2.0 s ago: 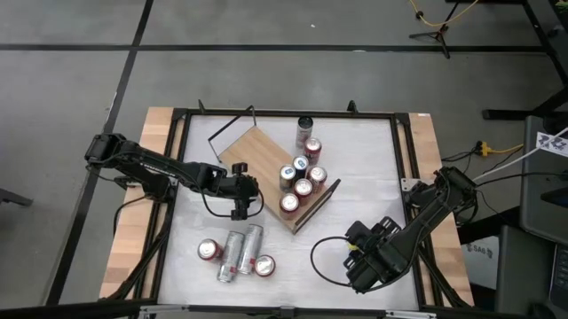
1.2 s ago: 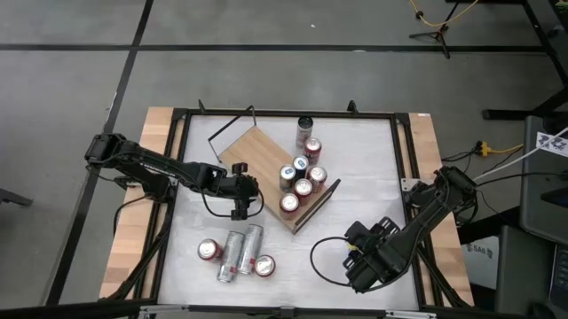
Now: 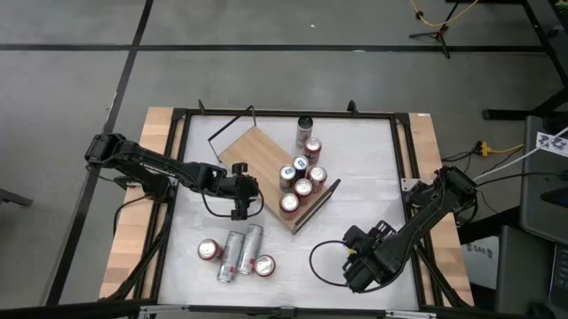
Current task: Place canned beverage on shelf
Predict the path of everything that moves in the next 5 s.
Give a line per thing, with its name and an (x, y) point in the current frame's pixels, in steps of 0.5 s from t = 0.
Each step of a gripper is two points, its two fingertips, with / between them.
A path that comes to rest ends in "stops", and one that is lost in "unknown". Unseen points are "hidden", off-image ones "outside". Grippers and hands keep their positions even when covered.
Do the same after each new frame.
blue and silver can: hidden hidden hidden hidden hidden (298, 224) (278, 193) (272, 187) (271, 188) (272, 191) hidden
robot's left gripper: (255, 189)/(255, 199) (255, 189)/(255, 199) (255, 189)/(255, 199) (255, 188)/(255, 199) (253, 190)/(252, 201) (252, 189)/(252, 200) (249, 185)/(249, 196) (250, 182)/(251, 193) (256, 177)/(259, 187) (262, 181)/(265, 192) (262, 183)/(265, 193)
robot's right gripper: (356, 253)/(367, 240) (354, 254)/(366, 241) (352, 255)/(362, 244) (340, 251)/(347, 238) (321, 247)/(325, 232) (296, 221)/(298, 204) (280, 189)/(281, 172) (274, 193)/(274, 177) (274, 191)/(274, 176) (274, 195)/(274, 180) (274, 197)/(273, 182)

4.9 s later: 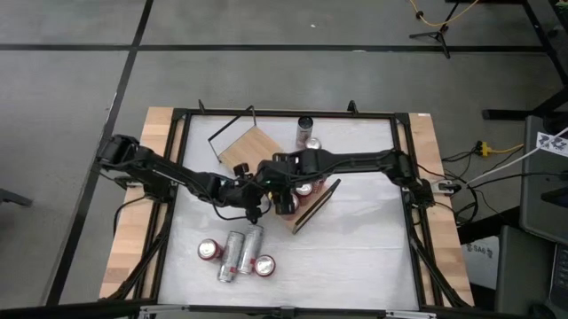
robot's right gripper: (274, 196)/(273, 182) (273, 197)/(273, 183) (273, 197)/(273, 183) (274, 196)/(273, 181) (274, 197)/(273, 180) (274, 199)/(273, 178) (274, 199)/(273, 177) (274, 197)/(274, 174) (283, 194)/(282, 171) (284, 192)/(284, 169) (287, 187)/(287, 164)

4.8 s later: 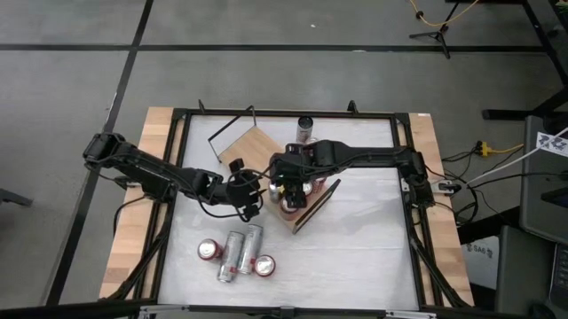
robot's left gripper: (262, 179)/(266, 189) (255, 177)/(258, 188) (242, 166)/(246, 177) (240, 155)/(244, 166) stops
robot's right gripper: (285, 192)/(285, 169) (296, 180)/(297, 157) (305, 141)/(310, 119) (302, 125)/(306, 105) (300, 132)/(302, 113) (303, 136)/(305, 118) (304, 136)/(305, 118) (304, 134)/(305, 120) (306, 132)/(307, 119) (302, 124)/(305, 111) (296, 130)/(299, 117)

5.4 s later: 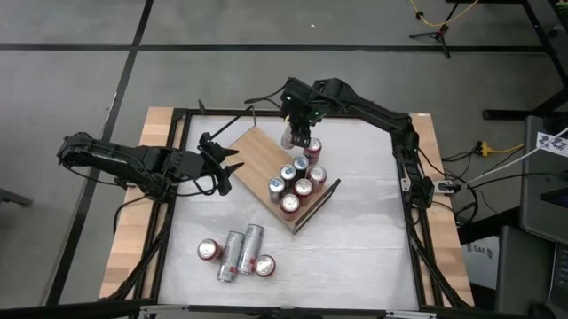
silver can with black lid: (291, 133) (290, 133) (287, 143) (285, 148) stops
robot's left gripper: (239, 152)/(244, 163) (239, 152)/(244, 163) (241, 152)/(245, 162) (250, 141)/(255, 151) (266, 142)/(270, 151) (269, 146)/(273, 155) stops
robot's right gripper: (295, 132)/(298, 119) (294, 136)/(298, 123) (291, 145)/(295, 132) (289, 148)/(292, 134) (288, 153)/(291, 140) (287, 154)/(291, 141) (288, 151)/(291, 137) (287, 152)/(291, 138) (287, 152)/(291, 138) (286, 156)/(290, 138) (286, 156)/(291, 138)

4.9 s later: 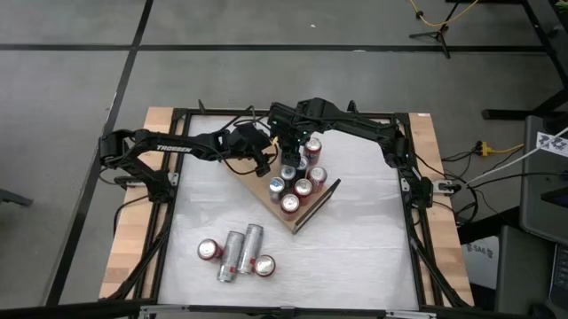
robot's left gripper: (272, 146)/(275, 155) (275, 142)/(279, 151) (274, 141)/(278, 150) (273, 142)/(277, 151) (274, 145)/(278, 154) (276, 147)/(279, 156) (275, 143)/(279, 152) (274, 141)/(278, 150) (268, 141)/(272, 150) (251, 154)/(254, 164) (245, 153)/(248, 163)
robot's right gripper: (286, 156)/(291, 138) (287, 156)/(291, 138) (288, 157)/(293, 138) (292, 151)/(297, 132) (304, 134)/(311, 115) (298, 139)/(304, 121) (298, 142)/(304, 124) (298, 146)/(304, 128) (298, 142)/(305, 124) stops

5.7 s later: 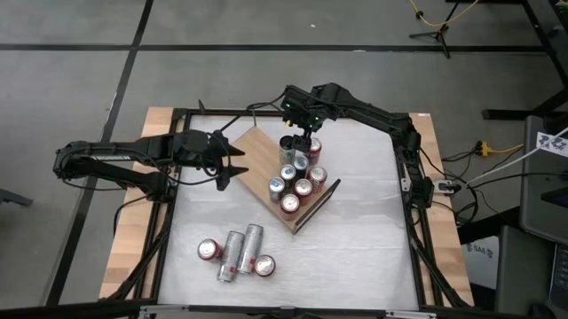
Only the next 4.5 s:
robot's left gripper: (245, 155)/(248, 169) (246, 158)/(248, 178) (247, 173)/(245, 192) (239, 196)/(235, 218) (222, 229)/(222, 249) (206, 234)/(210, 253) (204, 235)/(209, 258) (204, 235)/(209, 258) stops

